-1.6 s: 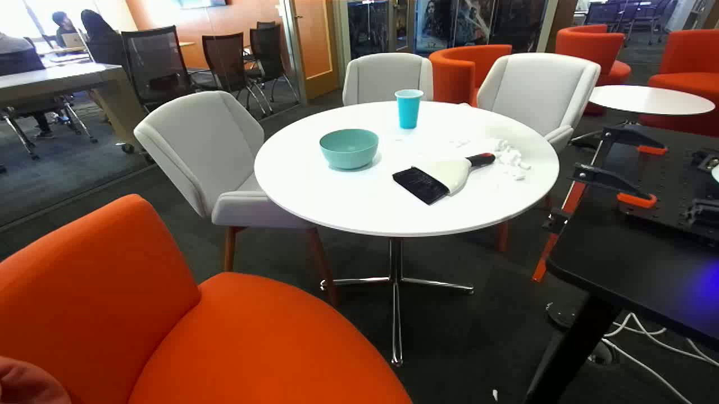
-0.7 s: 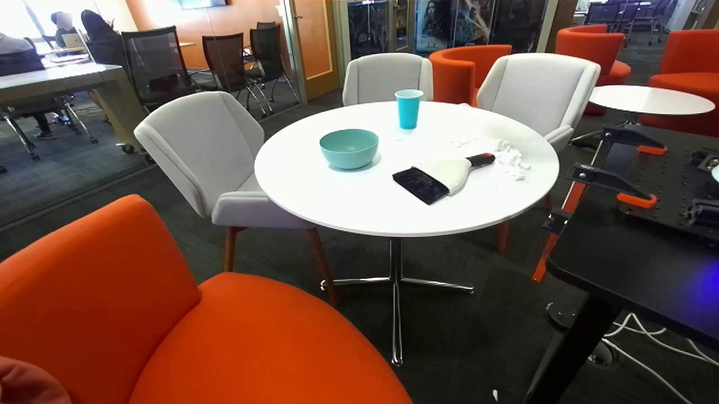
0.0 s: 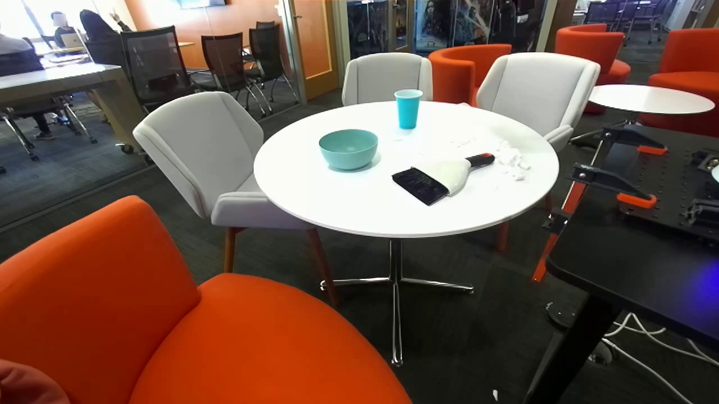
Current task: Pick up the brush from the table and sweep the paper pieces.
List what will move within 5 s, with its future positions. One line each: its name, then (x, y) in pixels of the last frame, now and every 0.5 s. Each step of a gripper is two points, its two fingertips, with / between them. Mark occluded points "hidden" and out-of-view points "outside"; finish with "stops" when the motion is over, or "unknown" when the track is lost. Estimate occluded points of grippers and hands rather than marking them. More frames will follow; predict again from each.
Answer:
gripper: (504, 31)/(518, 35) (498, 36)/(514, 40) (475, 70)/(497, 80) (453, 100)/(478, 110) (451, 104)/(477, 113) (453, 125)/(481, 135) (452, 142)/(479, 154) (454, 153)/(480, 166) (452, 160)/(475, 172) (453, 165)/(464, 171) (453, 165)/(462, 170)

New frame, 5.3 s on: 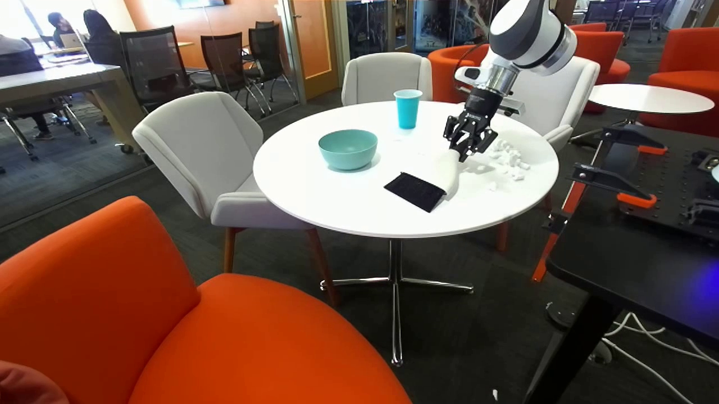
white hand brush with black bristles: (434, 175) (460, 156) (484, 139) (495, 137) (506, 136) (512, 133) (515, 131) (517, 128) (521, 124) (527, 119) (533, 114)
gripper: (450, 158)/(460, 164) (454, 135)/(467, 139) (476, 111)/(492, 111) (483, 102)/(499, 101) (492, 109)/(508, 108) (487, 112)/(501, 111) (486, 117)/(500, 117) (500, 109)/(513, 109) (508, 93)/(522, 92) (488, 87)/(501, 87) (510, 88)/(523, 86)

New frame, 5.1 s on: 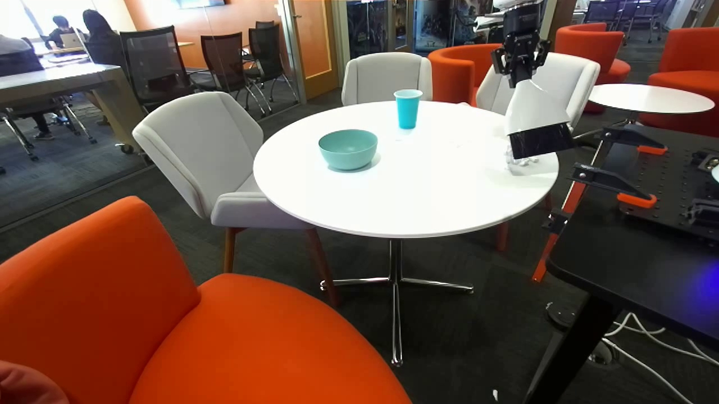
white hand brush with black bristles: (534, 113) (527, 121) (520, 128) (512, 125) (503, 117) (495, 104) (491, 93) (485, 91) (466, 106) (456, 139) (471, 161)
pile of white paper pieces: (500, 154) (499, 153) (498, 152) (493, 147) (488, 142) (482, 136) stops
gripper: (512, 90)/(526, 87) (513, 94)/(527, 92) (500, 105)/(511, 103) (486, 108)/(495, 107) (480, 97)/(489, 96) (478, 82)/(487, 81) (477, 72)/(486, 71) (477, 63)/(488, 63) (462, 82)/(475, 83) (451, 118)/(464, 118) (465, 141)/(479, 140)

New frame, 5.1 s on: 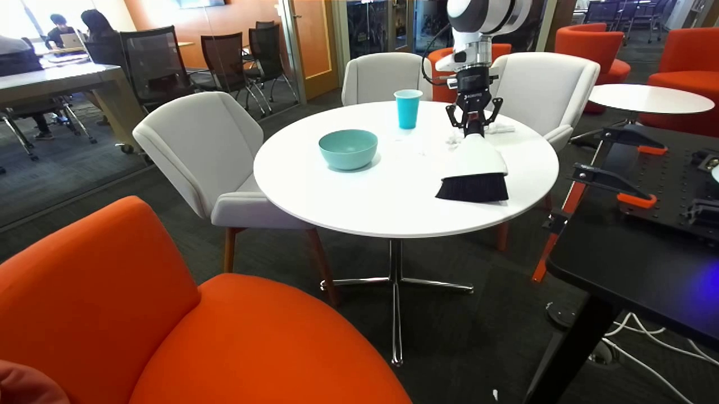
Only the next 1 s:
white hand brush with black bristles: (473, 164) (479, 172) (484, 181)
gripper: (467, 143)/(482, 142) (473, 150)/(496, 146) (474, 130)/(509, 120)

